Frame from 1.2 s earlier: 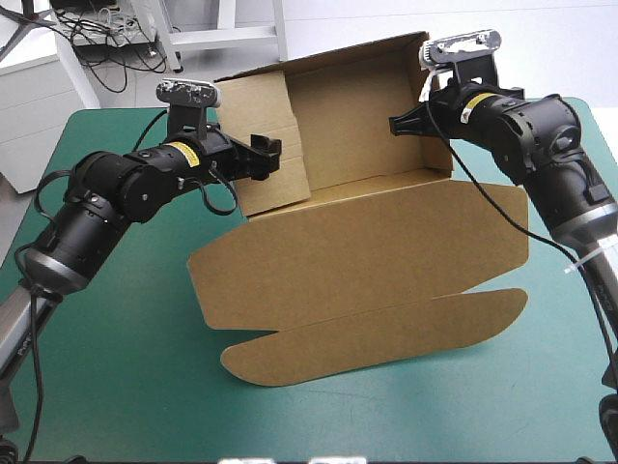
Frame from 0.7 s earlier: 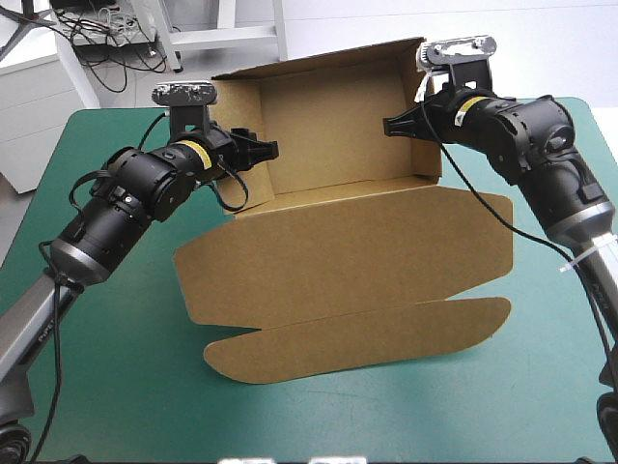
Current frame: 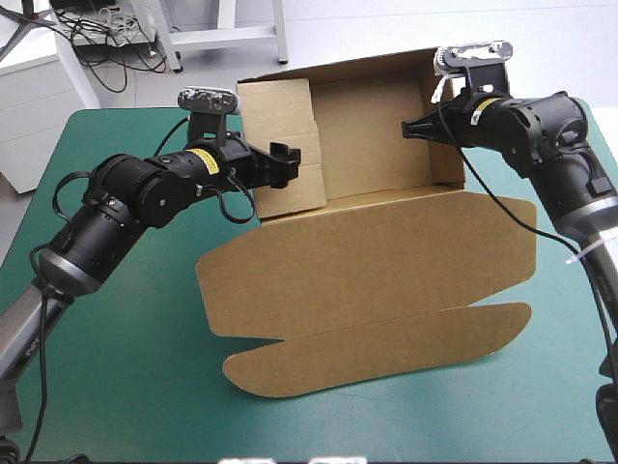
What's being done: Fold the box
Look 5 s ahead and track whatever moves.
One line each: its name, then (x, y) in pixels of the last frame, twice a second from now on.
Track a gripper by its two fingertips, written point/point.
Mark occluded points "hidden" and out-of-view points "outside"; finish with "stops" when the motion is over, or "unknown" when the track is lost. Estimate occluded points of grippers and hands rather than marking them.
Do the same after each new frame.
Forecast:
brown cardboard box: (362, 235) (364, 233) (358, 259) (353, 306) (353, 320) (352, 320) (349, 319) stops
left gripper: (295, 155)/(259, 158) (270, 148)/(261, 149) (263, 169)/(255, 169) (264, 197)/(257, 197) (267, 213)/(259, 213) (262, 196)/(246, 193) (256, 174)/(230, 168) (245, 166)/(212, 155) (196, 262)/(173, 231) (172, 335)/(154, 297) (171, 388)/(154, 353)
right gripper: (432, 124)/(440, 123) (435, 121)/(444, 120) (432, 146)/(441, 145) (420, 188)/(429, 187) (415, 204)/(424, 203) (409, 203)/(426, 200) (404, 199)/(430, 194) (398, 197)/(432, 190) (395, 202)/(430, 194) (396, 206)/(423, 199) (403, 208)/(413, 205)

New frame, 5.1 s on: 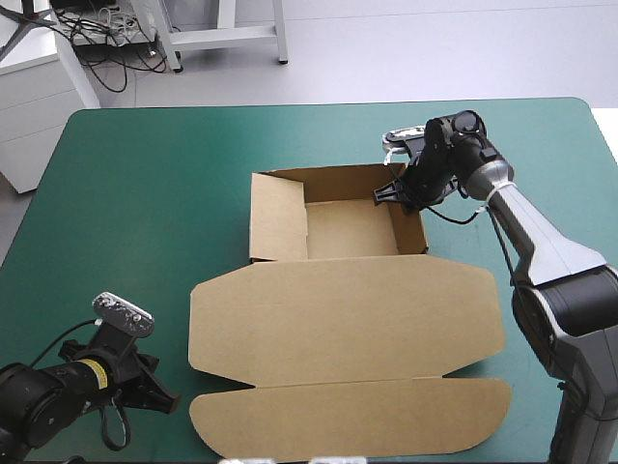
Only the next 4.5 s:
brown cardboard box: (346, 319) (414, 296) (520, 251) stops
left gripper: (171, 395)/(154, 362) (169, 394)/(152, 360) (169, 394)/(152, 359) (170, 390)/(153, 356) (174, 386)/(157, 350) (175, 386)/(159, 349) (173, 396)/(158, 355) (169, 409)/(155, 364) (170, 412)/(157, 364) (173, 413)/(160, 364)
right gripper: (404, 208)/(411, 206) (455, 174)/(462, 171) (610, 162)/(616, 163) (601, 167)/(616, 171) (592, 147)/(612, 150) (512, 181)/(539, 164) (484, 267)/(508, 236) (478, 373)/(494, 332) (476, 413)/(490, 367) (476, 416)/(491, 368)

